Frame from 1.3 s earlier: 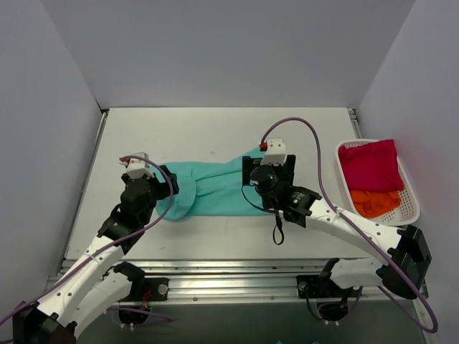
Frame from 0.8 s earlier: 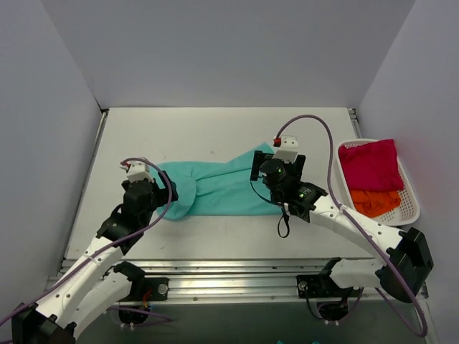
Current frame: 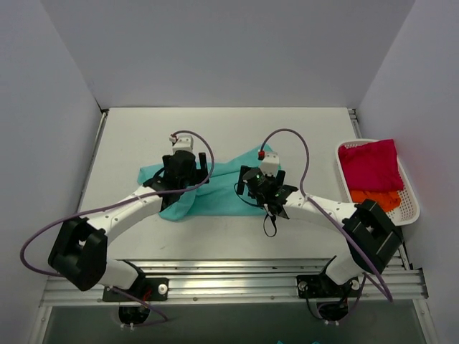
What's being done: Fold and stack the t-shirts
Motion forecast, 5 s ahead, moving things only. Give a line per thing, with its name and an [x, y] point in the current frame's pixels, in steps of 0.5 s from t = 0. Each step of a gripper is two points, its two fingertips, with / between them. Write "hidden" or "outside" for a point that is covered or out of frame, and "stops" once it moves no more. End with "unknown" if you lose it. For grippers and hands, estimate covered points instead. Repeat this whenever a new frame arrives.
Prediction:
robot's left gripper: [182, 172]/[205, 171] [182, 170]/[205, 170] [180, 182]/[201, 181] [188, 180]/[189, 180] [179, 168]/[179, 168] [173, 170]/[173, 170] stops
robot's right gripper: [243, 184]/[268, 187] [241, 181]/[267, 185] [244, 183]/[269, 187] [245, 183]/[270, 188] [267, 186]/[290, 196] [269, 183]/[290, 193] [272, 180]/[284, 186] [280, 186]/[284, 188] [282, 191]/[284, 191] [282, 187]/[286, 189] [282, 187]/[287, 189]

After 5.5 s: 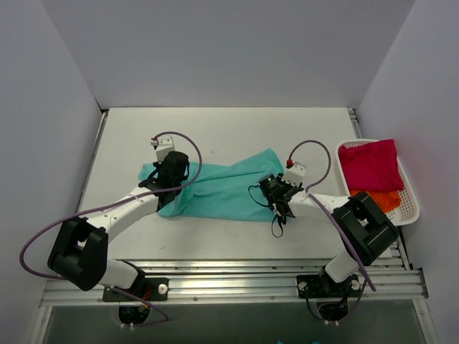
teal t-shirt: [221, 191] [221, 191] [223, 189] [227, 186] [228, 187] [231, 204] [225, 211] [228, 199] [225, 171] [224, 165] [224, 165]
robot's left gripper: [173, 170]/[173, 170] [173, 171]/[173, 171] [173, 172]/[173, 172] [160, 163]/[160, 163] [101, 139]/[101, 139] [110, 130]/[110, 130] [154, 122]/[154, 122] [168, 125]/[168, 125] [167, 96]/[183, 93] [141, 93]/[162, 86] [147, 164]/[169, 155]
robot's right gripper: [281, 192]/[288, 195] [283, 195]/[284, 195] [281, 194]/[283, 194] [291, 169]/[293, 170] [354, 141]/[355, 141] [369, 125]/[371, 125] [299, 138]/[301, 138] [290, 134]/[291, 134] [287, 108]/[304, 120] [297, 96]/[318, 110] [282, 156]/[304, 171]

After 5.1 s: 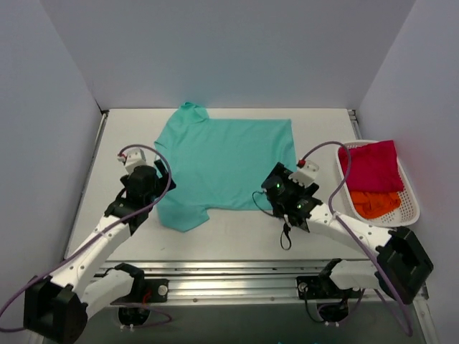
teal t-shirt: [224, 165] [224, 165] [224, 165] [224, 165] [224, 164] [223, 164] [223, 163] [224, 164] [224, 163] [225, 158] [225, 156]
robot's left gripper: [148, 185]/[170, 175] [164, 227]/[185, 219] [160, 234]/[181, 222] [168, 225]/[181, 217] [171, 210]/[171, 210] [167, 204]/[167, 204] [165, 203]/[165, 203] [165, 203]/[165, 203] [166, 194]/[166, 194] [164, 178]/[164, 178] [171, 156]/[171, 156]
robot's right gripper: [275, 174]/[299, 188] [276, 194]/[299, 210] [281, 192]/[304, 209] [282, 191]/[306, 207] [289, 196]/[309, 213] [279, 195]/[297, 210] [286, 203]/[288, 205] [288, 207]/[289, 207] [290, 197]/[291, 198] [288, 185]/[289, 185] [290, 175]/[291, 176]

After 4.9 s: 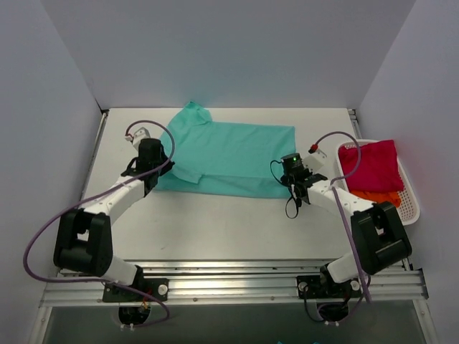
teal t-shirt: [224, 156] [226, 152] [227, 152] [227, 152] [227, 152] [227, 152] [228, 152] [238, 140] [247, 135] stops
robot's left gripper: [169, 161]/[169, 161] [169, 148]/[183, 138] [159, 147]/[174, 133] [149, 146]/[165, 132] [147, 152]/[162, 138] [147, 151]/[162, 137] [147, 150]/[162, 136] [148, 148]/[162, 135] [147, 147]/[162, 134] [164, 157]/[179, 145] [176, 155]/[190, 143]
robot's right gripper: [289, 177]/[290, 178] [284, 168]/[294, 176] [280, 148]/[299, 163] [212, 153]/[213, 153] [203, 172]/[204, 172] [204, 170]/[205, 171] [204, 166]/[206, 166] [211, 146]/[213, 146] [230, 91]/[249, 99] [242, 107]/[262, 117] [253, 127]/[272, 138]

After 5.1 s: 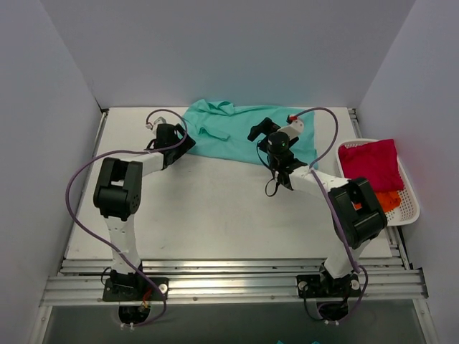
teal t-shirt: [247, 135] [247, 135] [237, 144] [230, 150] [231, 151] [230, 151] [230, 151] [229, 152] [226, 152] [222, 154] [221, 154]
robot's left gripper: [180, 154]/[194, 142] [187, 150]/[187, 150] [177, 172]/[177, 172] [175, 186]/[175, 186] [177, 187]/[177, 187] [176, 188]/[176, 188] [175, 188]/[175, 188] [174, 188]/[174, 188] [169, 181]/[169, 181] [163, 183]/[163, 183] [162, 183]/[162, 183]
robot's right gripper: [253, 128]/[272, 140] [251, 136]/[271, 146] [226, 158]/[247, 165] [203, 180]/[210, 181] [187, 174]/[188, 174] [188, 168]/[190, 168] [187, 146]/[194, 148] [189, 121]/[208, 124] [256, 139]/[276, 154] [275, 189]/[294, 205] [285, 181]/[298, 195]

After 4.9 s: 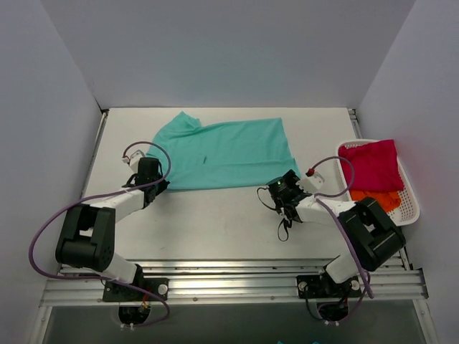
teal t-shirt: [222, 154] [220, 155] [218, 159] [225, 177] [228, 187] [227, 192] stops
robot's left gripper: [163, 183]/[163, 183] [161, 184]/[161, 184] [160, 188]/[160, 188] [166, 206]/[166, 206] [156, 214]/[161, 209] [147, 206]/[164, 190] [151, 141]/[167, 130] [172, 134]/[186, 126] [186, 137]/[200, 131] [190, 139]/[197, 136] [189, 139]/[189, 139]
robot's right gripper: [284, 184]/[300, 200] [281, 176]/[283, 178] [280, 183]/[281, 184] [283, 212]/[284, 212] [293, 217]/[295, 219] [293, 201]/[310, 220] [285, 160]/[303, 178] [289, 157]/[305, 174] [290, 158]/[306, 175] [293, 157]/[308, 174] [296, 156]/[312, 173]

